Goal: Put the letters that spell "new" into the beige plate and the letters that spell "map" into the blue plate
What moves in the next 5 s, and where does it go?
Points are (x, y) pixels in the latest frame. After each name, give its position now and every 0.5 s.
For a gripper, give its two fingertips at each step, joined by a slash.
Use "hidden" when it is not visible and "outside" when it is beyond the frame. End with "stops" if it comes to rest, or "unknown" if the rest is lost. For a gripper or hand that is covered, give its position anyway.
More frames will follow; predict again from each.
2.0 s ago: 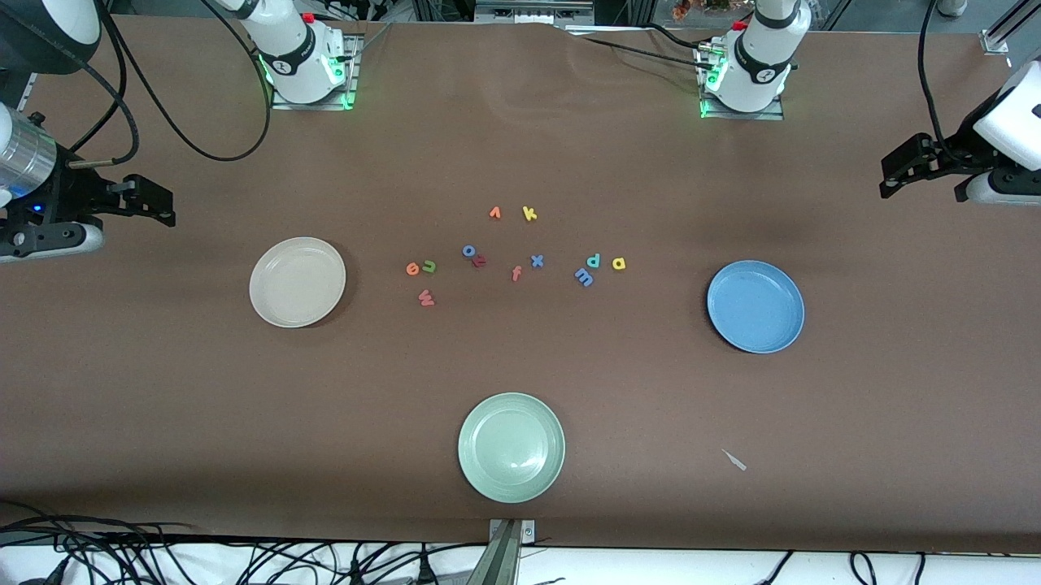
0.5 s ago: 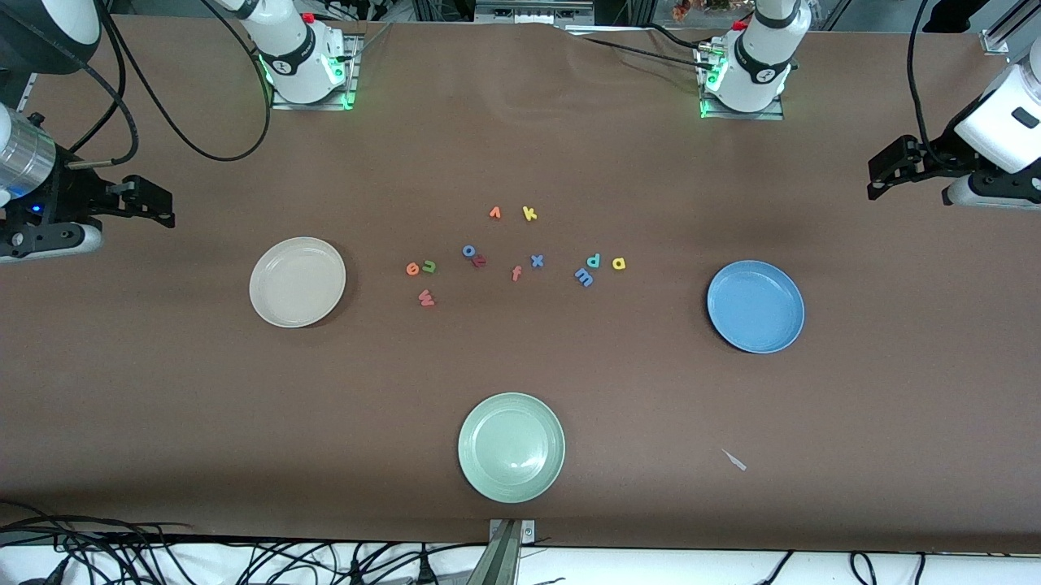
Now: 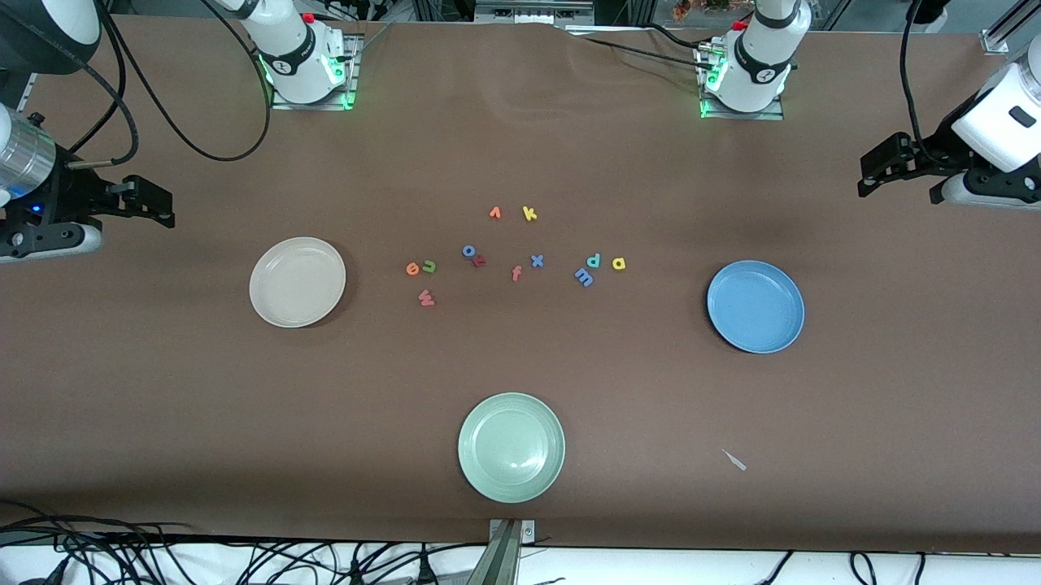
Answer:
robot's left gripper: (861, 191)/(928, 197) (860, 191)/(926, 197) (860, 191)/(926, 197) (858, 192)/(924, 198) (857, 189)/(923, 196) (857, 188)/(922, 194) (857, 187)/(922, 194) (856, 186)/(921, 192) (856, 186)/(921, 192) (844, 177)/(907, 183) (736, 214)/(788, 229)

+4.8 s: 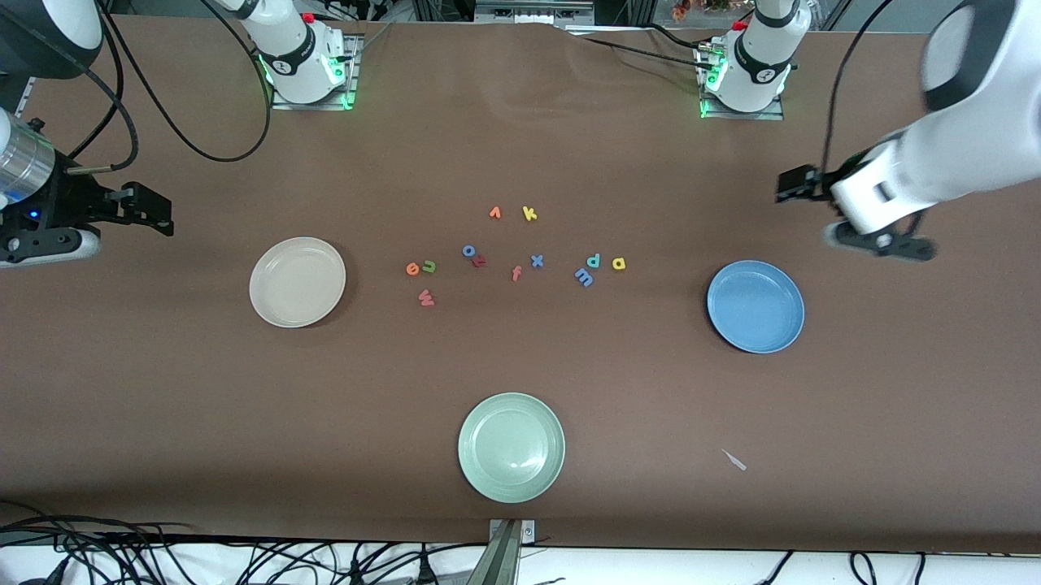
robot's left gripper: (782, 196)/(838, 208) (649, 232)/(695, 254) (575, 254)/(610, 280) (571, 257)/(601, 283) (569, 265)/(596, 291) (578, 275)/(591, 289) (585, 275)/(597, 287) (655, 282)/(671, 292) (741, 279)/(760, 286) (742, 277)/(762, 283) (706, 274)/(748, 285)
robot's right gripper: (104, 237)/(170, 230) (116, 242)/(180, 233) (241, 255)/(298, 247) (330, 264)/(378, 260) (354, 255)/(398, 256) (378, 252)/(419, 257) (385, 264)/(424, 268) (385, 268)/(423, 271) (384, 270)/(422, 273) (386, 273)/(422, 276) (393, 275)/(419, 276)

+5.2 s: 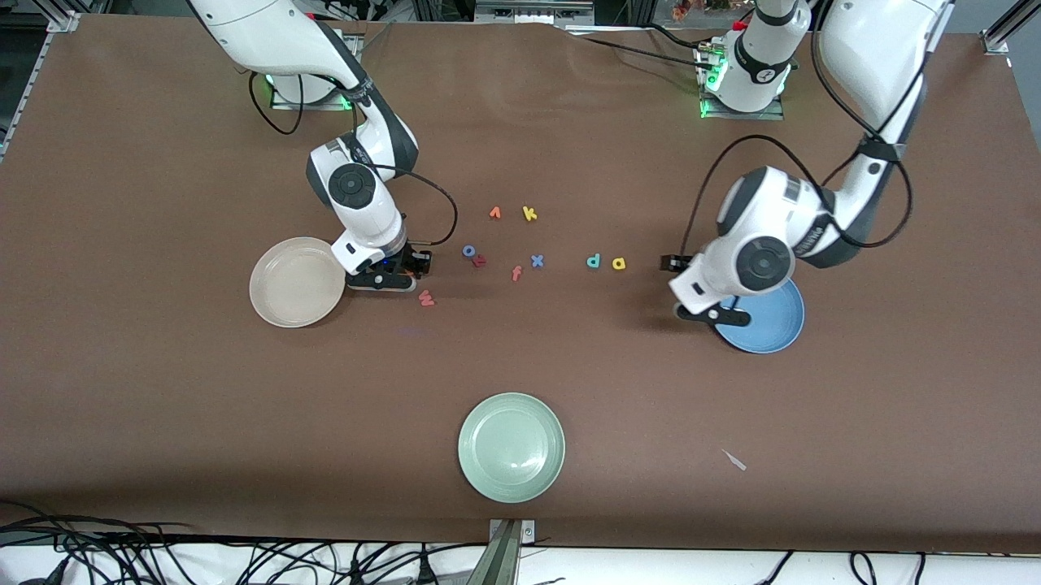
teal letter p: (594, 260) hidden hidden hidden hidden hidden hidden hidden hidden (748, 292) (748, 292)
robot's left gripper: (674, 266)/(718, 271) (605, 249)/(641, 254) (579, 249)/(606, 254) (582, 254)/(602, 258) (590, 256)/(594, 256) (655, 264)/(660, 264) (724, 273)/(729, 273) (725, 273)/(753, 276) (678, 273)/(722, 276) (612, 265)/(652, 259) (599, 255)/(632, 251)
robot's right gripper: (395, 275)/(417, 276) (400, 271)/(425, 273) (400, 272)/(423, 273) (405, 274)/(417, 274) (357, 285)/(371, 284) (282, 290)/(296, 288) (294, 287)/(324, 284) (372, 285)/(402, 285) (398, 292)/(429, 299) (420, 290)/(448, 303) (420, 292)/(447, 304)

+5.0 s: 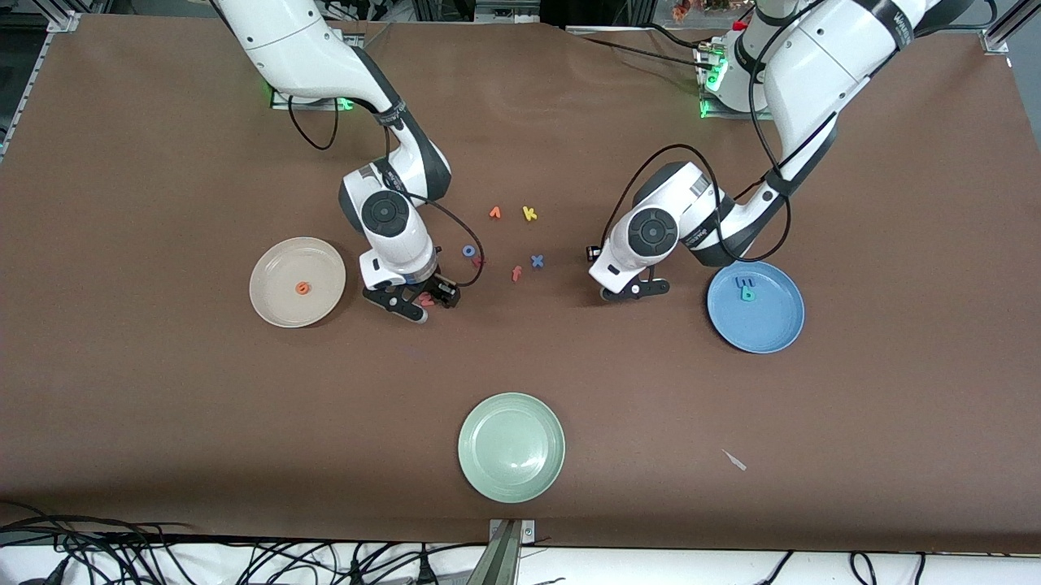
red letter w: (426, 297) (427, 298) (427, 300) (418, 302) (383, 299) (320, 277) (315, 255) stops
robot's left gripper: (599, 255)/(632, 251) (606, 260)/(634, 258) (613, 261)/(625, 260) (658, 271)/(672, 270) (740, 280)/(755, 281) (723, 280)/(766, 283) (743, 276)/(798, 278) (815, 248)/(877, 250) (851, 210)/(917, 207) (850, 198)/(917, 196) (850, 195)/(917, 192)
robot's right gripper: (420, 292)/(447, 304) (420, 295)/(441, 305) (423, 297)/(439, 304) (422, 297)/(437, 303) (373, 298)/(390, 303) (309, 272)/(327, 275) (301, 248)/(325, 252) (314, 246)/(340, 251) (388, 237)/(416, 245) (413, 240)/(440, 248) (415, 245)/(441, 253)

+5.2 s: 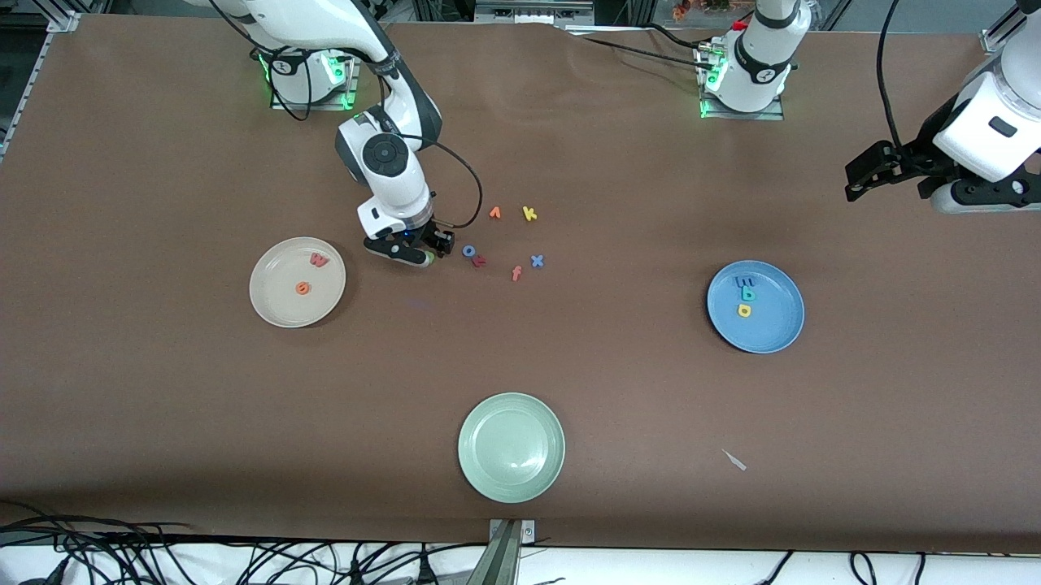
green letter n: (428, 257) (428, 257) hidden hidden hidden hidden hidden (291, 273) stops
robot's right gripper: (414, 247)/(441, 255) (418, 250)/(438, 256) (413, 254)/(433, 260) (417, 256)/(429, 260) (398, 263)/(409, 266) (306, 275)/(320, 276) (274, 270)/(287, 270) (268, 267)/(296, 267) (254, 273)/(288, 271) (218, 264)/(269, 258) (202, 259)/(262, 249)

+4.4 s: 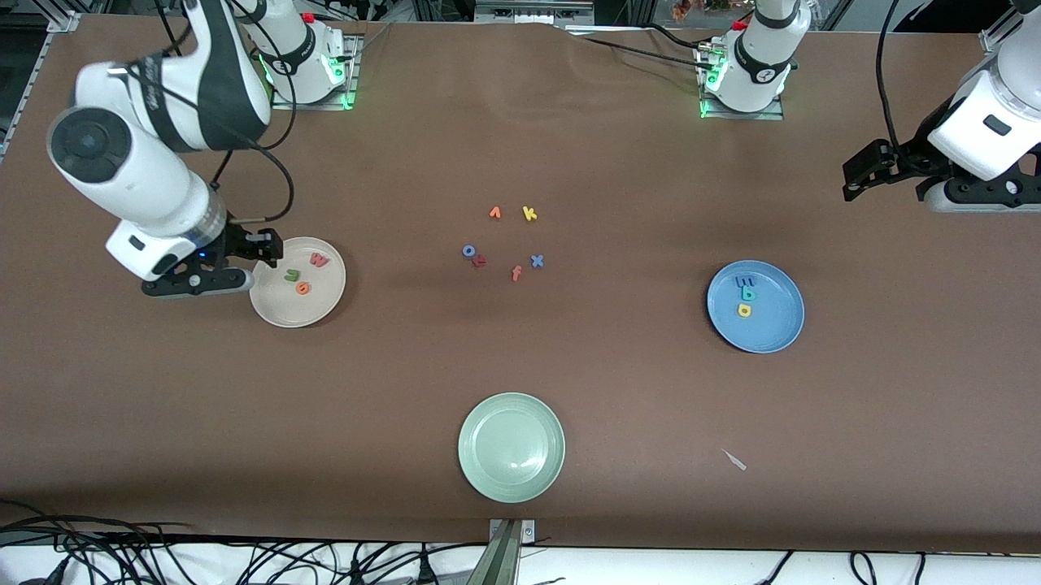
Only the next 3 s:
robot's right gripper: (228, 266)/(271, 262) (209, 259)/(269, 249) (150, 246)/(212, 239) (145, 231)/(206, 225) (130, 219)/(193, 212) (122, 212)/(187, 205) (123, 211)/(188, 203)

